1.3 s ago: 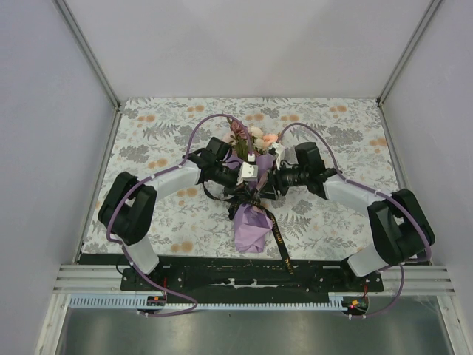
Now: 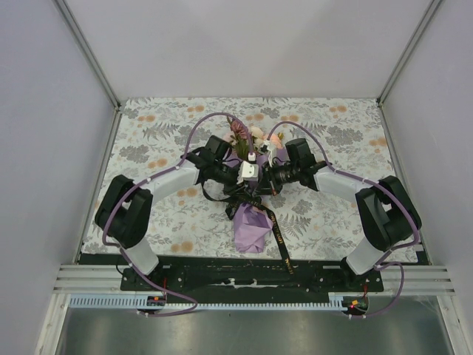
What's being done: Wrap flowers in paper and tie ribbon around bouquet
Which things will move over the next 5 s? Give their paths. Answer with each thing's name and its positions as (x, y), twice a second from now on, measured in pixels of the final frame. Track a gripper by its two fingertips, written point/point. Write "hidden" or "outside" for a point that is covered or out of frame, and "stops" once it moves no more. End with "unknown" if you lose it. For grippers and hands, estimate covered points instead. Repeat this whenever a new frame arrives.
black ribbon: (253, 213) (256, 215) (256, 215) (255, 214) (255, 212) (254, 210) (253, 207) (251, 203) (251, 201) (251, 198) (252, 193)
robot's left gripper: (251, 189)/(250, 195) (223, 187)/(225, 201) (230, 196)/(233, 212) (237, 198)/(240, 208) (235, 204)/(235, 204) (225, 207)/(225, 207) (217, 204)/(217, 204) (216, 203)/(216, 203) (215, 202)/(215, 202) (215, 201)/(215, 201) (221, 191)/(221, 191)
robot's right gripper: (253, 194)/(253, 194) (255, 192)/(255, 192) (256, 193)/(256, 193) (256, 193)/(256, 193) (262, 188)/(262, 188) (278, 193)/(278, 193) (290, 194)/(290, 194) (294, 197)/(294, 197) (296, 197)/(296, 197) (298, 195)/(298, 195) (297, 175)/(297, 175)

